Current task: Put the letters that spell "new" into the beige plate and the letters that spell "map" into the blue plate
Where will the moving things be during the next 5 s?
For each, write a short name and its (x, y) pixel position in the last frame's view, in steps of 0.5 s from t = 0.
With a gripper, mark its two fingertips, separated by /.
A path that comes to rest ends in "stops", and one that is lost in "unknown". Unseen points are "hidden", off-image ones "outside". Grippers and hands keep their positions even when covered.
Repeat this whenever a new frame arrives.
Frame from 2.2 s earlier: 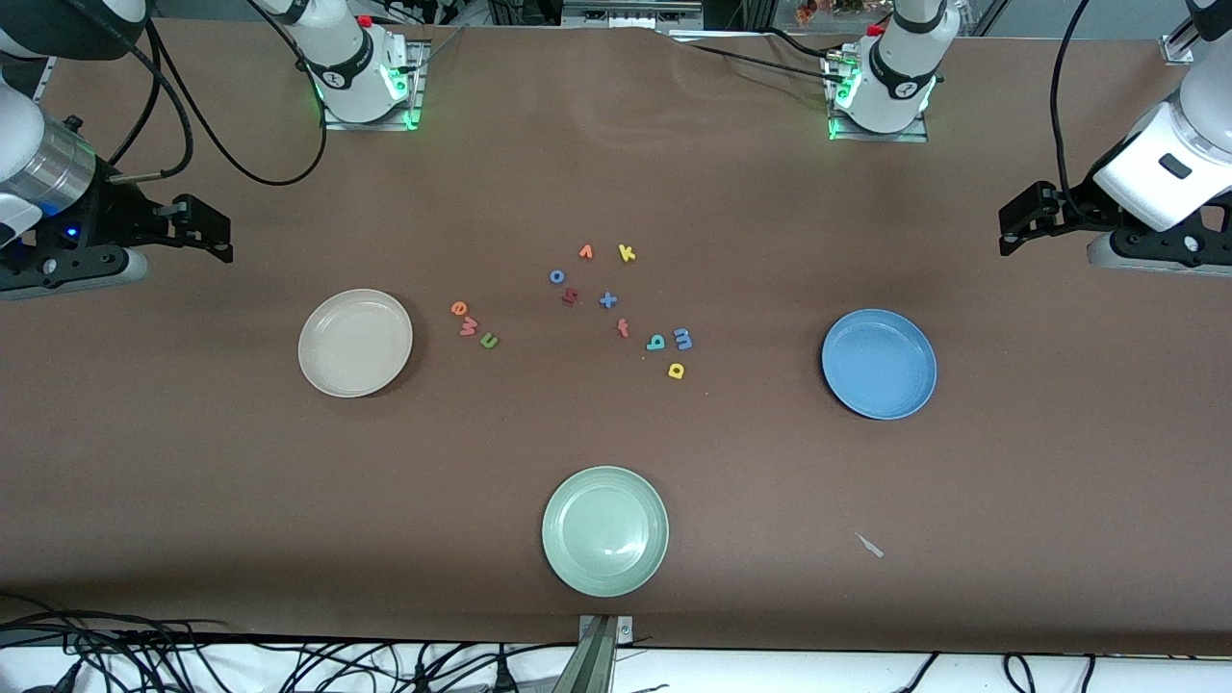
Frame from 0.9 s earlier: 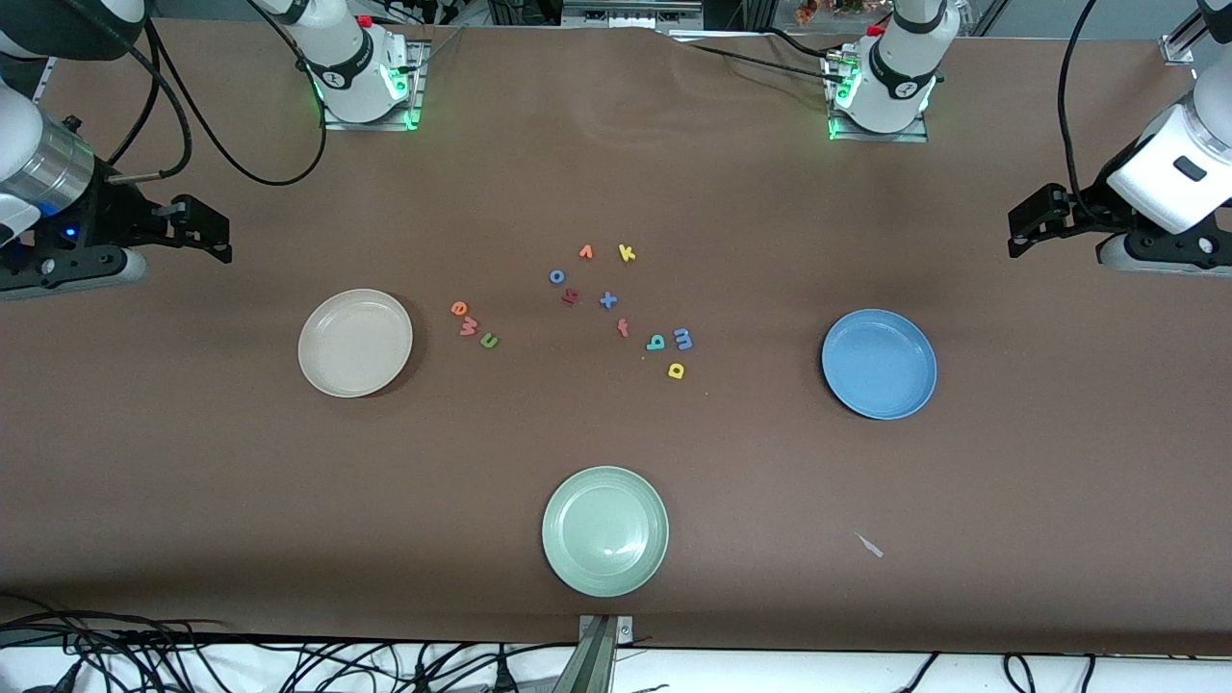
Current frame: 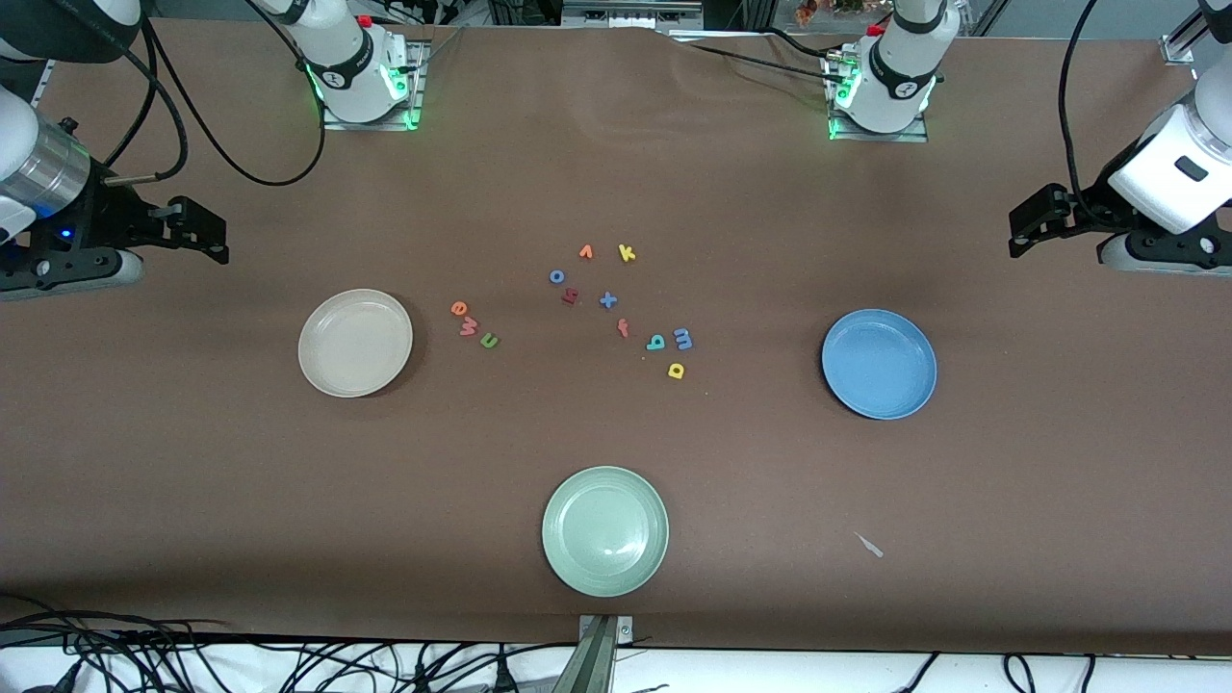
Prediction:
robot's right gripper: (145, 268)/(223, 257) (140, 269)/(218, 259) (157, 265)/(233, 254) (247, 292)/(316, 278) (331, 315)/(395, 305) (401, 305)/(455, 297) (424, 311)/(473, 303) (434, 315)/(481, 308) (441, 315)/(478, 309) (445, 311)/(473, 307) (451, 310)/(466, 308)

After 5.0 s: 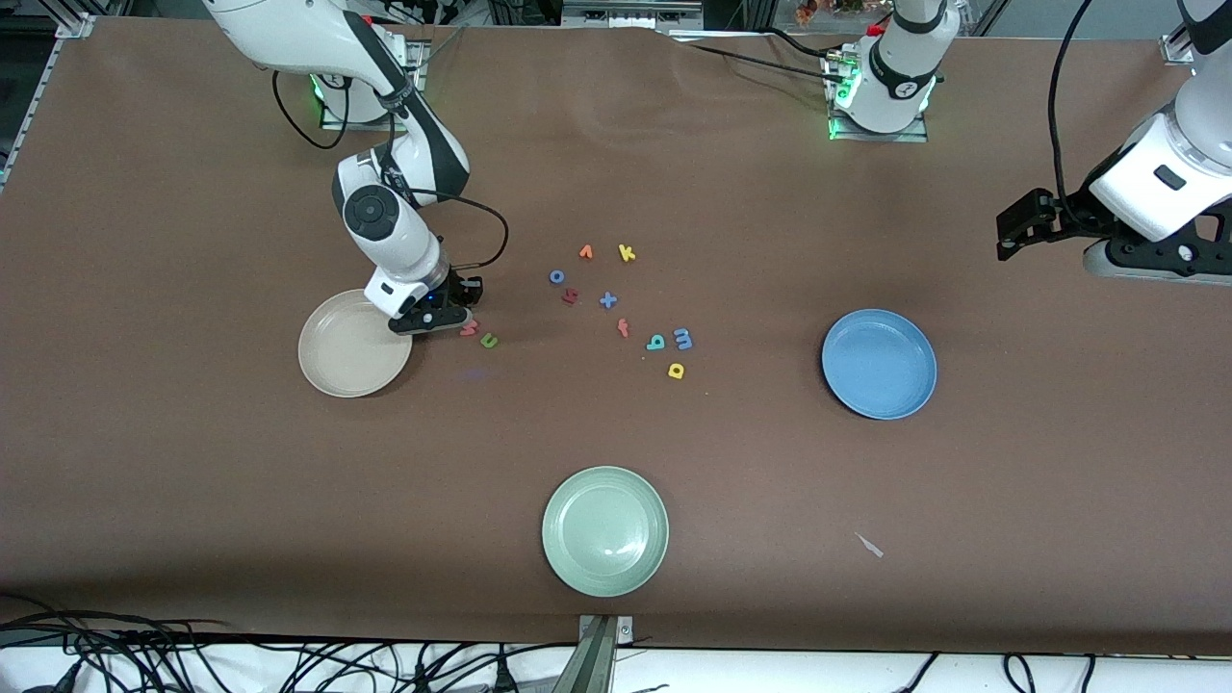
robot's left gripper: (1002, 250)/(1078, 255) (999, 253)/(1075, 258) (969, 264)/(1042, 271) (857, 295)/(922, 311) (759, 362)/(814, 377) (658, 376)/(704, 384) (657, 364)/(696, 373) (668, 364)/(682, 367) (706, 365)/(721, 369) (857, 374)/(871, 382) (850, 368)/(874, 384)
robot's right gripper: (451, 311)/(466, 308) (435, 312)/(450, 309) (353, 331)/(374, 323) (408, 324)/(447, 314) (445, 327)/(483, 317) (450, 330)/(486, 320) (455, 330)/(482, 322) (453, 332)/(467, 328) (378, 331)/(393, 326) (364, 326)/(403, 316) (454, 326)/(493, 321)

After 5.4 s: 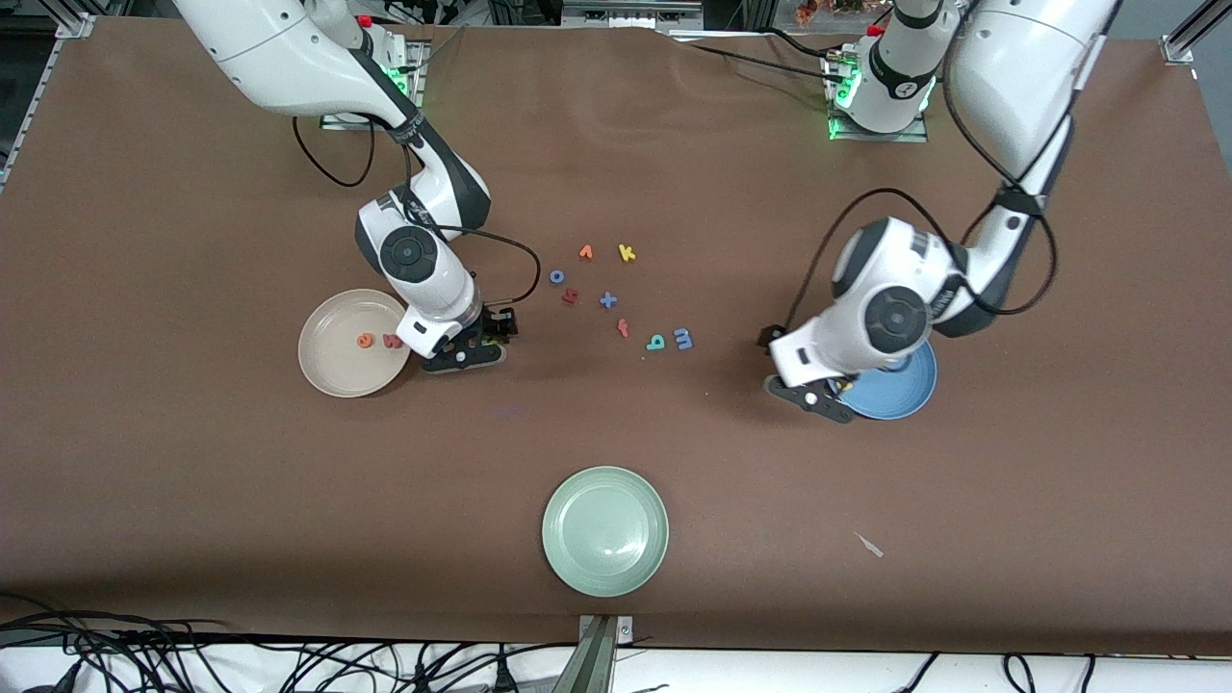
blue letter m: (683, 339) hidden hidden hidden hidden hidden hidden (889, 368) stops
robot's left gripper: (772, 347)/(820, 367) (672, 325)/(717, 320) (671, 339)/(698, 331) (678, 338)/(691, 334) (754, 343)/(769, 341) (875, 354)/(890, 357) (825, 345)/(867, 356) (695, 325)/(748, 334) (638, 326)/(687, 339) (635, 327)/(680, 341) (646, 335)/(674, 344)
robot's right gripper: (467, 343)/(504, 337) (472, 346)/(500, 341) (475, 348)/(494, 344) (444, 358)/(461, 354) (322, 349)/(340, 342) (296, 334)/(340, 318) (244, 324)/(307, 305) (193, 262)/(265, 248) (171, 252)/(245, 241) (171, 260)/(245, 250) (167, 265)/(241, 254)

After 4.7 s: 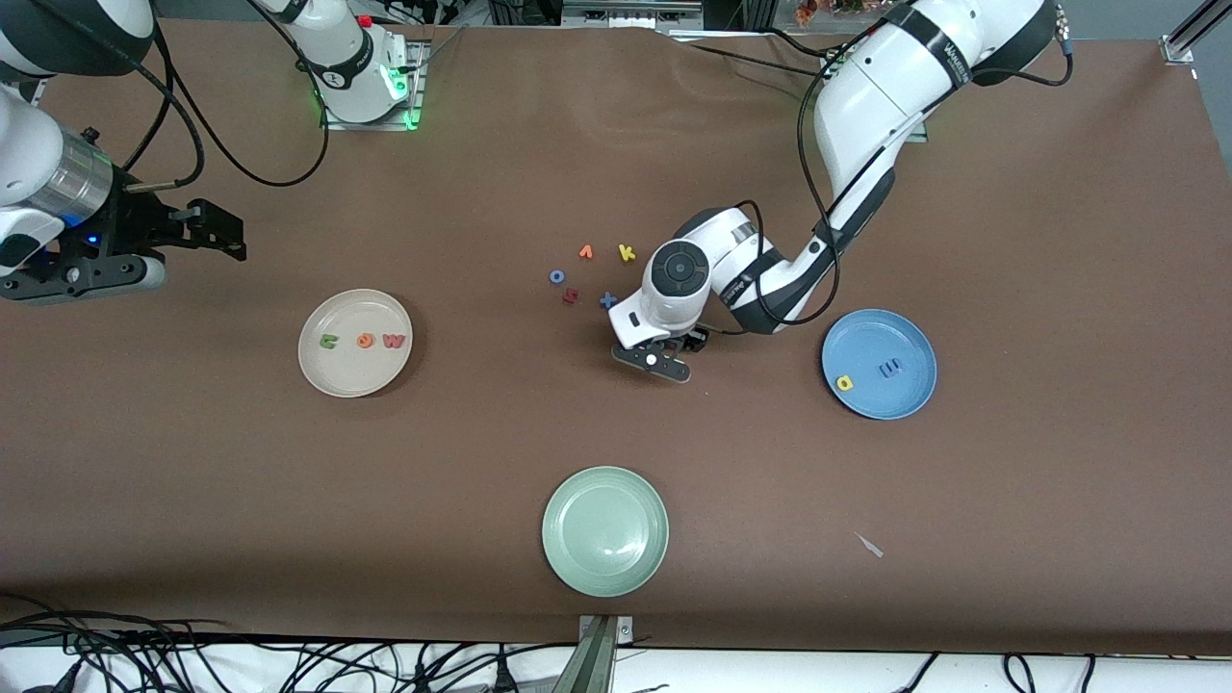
robot's left gripper: (640, 330)/(675, 341) (653, 341)/(667, 345) (681, 358)/(695, 362) (811, 367)/(826, 373) (853, 351)/(872, 360) (876, 346)/(930, 366) (980, 329)/(1054, 343) (996, 275)/(1076, 285) (998, 245)/(1074, 254) (994, 245)/(1069, 253) (1007, 244)/(1083, 252)
robot's right gripper: (167, 264)/(241, 254) (171, 266)/(245, 255) (169, 267)/(243, 257) (152, 277)/(227, 269) (150, 292)/(225, 284) (164, 305)/(236, 297) (157, 307)/(231, 298) stops

